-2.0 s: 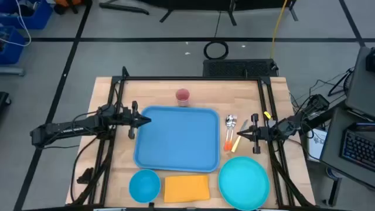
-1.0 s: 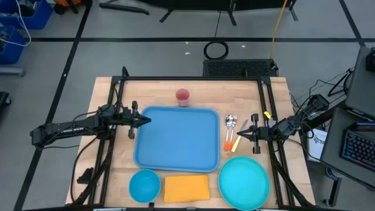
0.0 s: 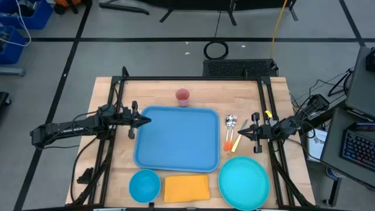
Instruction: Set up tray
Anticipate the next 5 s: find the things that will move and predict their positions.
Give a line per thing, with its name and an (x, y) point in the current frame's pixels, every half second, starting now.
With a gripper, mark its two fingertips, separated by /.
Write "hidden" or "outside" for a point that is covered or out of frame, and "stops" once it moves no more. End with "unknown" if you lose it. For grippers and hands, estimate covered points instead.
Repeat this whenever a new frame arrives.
robot's right gripper: (237, 133)/(237, 133) (238, 132)/(238, 132) (238, 126)/(238, 126) (238, 124)/(238, 124) (230, 123)/(230, 123) (223, 135)/(223, 135) (225, 151)/(224, 144) (239, 156)/(239, 150) (243, 159)/(243, 153) (243, 160)/(243, 155) (242, 160)/(242, 158)

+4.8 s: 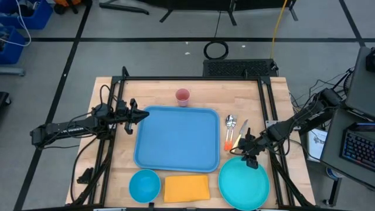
teal plate: (244, 183) (241, 184) (236, 184) (228, 180) (217, 172) (205, 162) (194, 153) (185, 146) (182, 138) (180, 133) (180, 136)
robot's right gripper: (242, 160)/(242, 156) (242, 159)/(242, 159) (236, 159)/(236, 159) (230, 157)/(230, 157) (221, 145)/(221, 145) (208, 135)/(208, 135) (197, 128)/(197, 128) (190, 122)/(190, 122) (190, 115)/(190, 115) (190, 113)/(190, 113) (191, 117)/(191, 117)

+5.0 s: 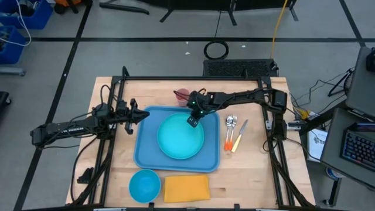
robot's right gripper: (191, 117)/(191, 117) (191, 118)/(191, 118) (191, 119)/(191, 118) (191, 119)/(191, 119) (191, 119)/(191, 119) (190, 120)/(191, 119) (189, 120)/(190, 118) (187, 120)/(189, 117) (184, 120)/(185, 117) (181, 127)/(181, 123) (180, 164)/(177, 160)

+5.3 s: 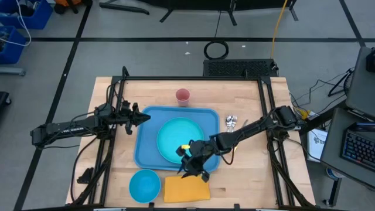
robot's left gripper: (151, 117)/(151, 118) (151, 117)/(151, 118) (151, 116)/(151, 117) (149, 119)/(148, 119) (151, 133)/(151, 134) (151, 163)/(151, 164) (156, 169)/(156, 170) (151, 169)/(151, 176) (150, 167)/(150, 174) (151, 168)/(150, 174) (151, 170)/(151, 171)
robot's right gripper: (181, 177)/(177, 174) (178, 179)/(174, 175) (183, 179)/(179, 175) (202, 170)/(199, 165) (211, 158)/(208, 153) stops

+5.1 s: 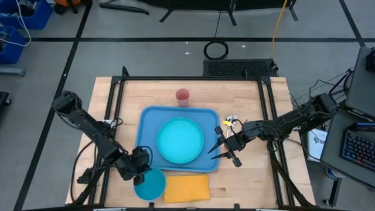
blue bowl: (149, 184) (157, 167) (165, 150) (170, 141) (175, 134) (180, 136) (180, 137) stops
robot's left gripper: (152, 170)/(152, 170) (156, 161)/(156, 162) (162, 137)/(162, 137) (165, 126)/(165, 126) (170, 125)/(170, 125) (174, 126)/(175, 126) (175, 127)/(175, 127) (174, 126)/(175, 127) (174, 128)/(176, 130) (174, 125)/(176, 128) (168, 121)/(170, 125)
robot's right gripper: (211, 158)/(208, 153) (211, 158)/(208, 153) (211, 158)/(208, 153) (211, 158)/(208, 153) (209, 155)/(207, 150) (209, 155)/(207, 150) (209, 155)/(207, 150) (209, 155)/(207, 150) (209, 155)/(207, 150) (209, 155)/(207, 150) (206, 146)/(205, 141)

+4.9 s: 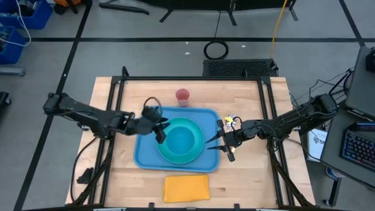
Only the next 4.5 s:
robot's left gripper: (169, 119)/(171, 123) (161, 130)/(164, 134) (157, 135)/(159, 139) (155, 137)/(157, 141) (153, 141)/(155, 146) stops
robot's right gripper: (207, 148)/(205, 143) (206, 143)/(204, 138) (204, 133)/(203, 128) (192, 124)/(191, 119) (185, 111)/(184, 107) (187, 105)/(186, 101) (187, 103)/(186, 99) (186, 104)/(186, 100) (185, 103)/(185, 101) (186, 99)/(186, 99)

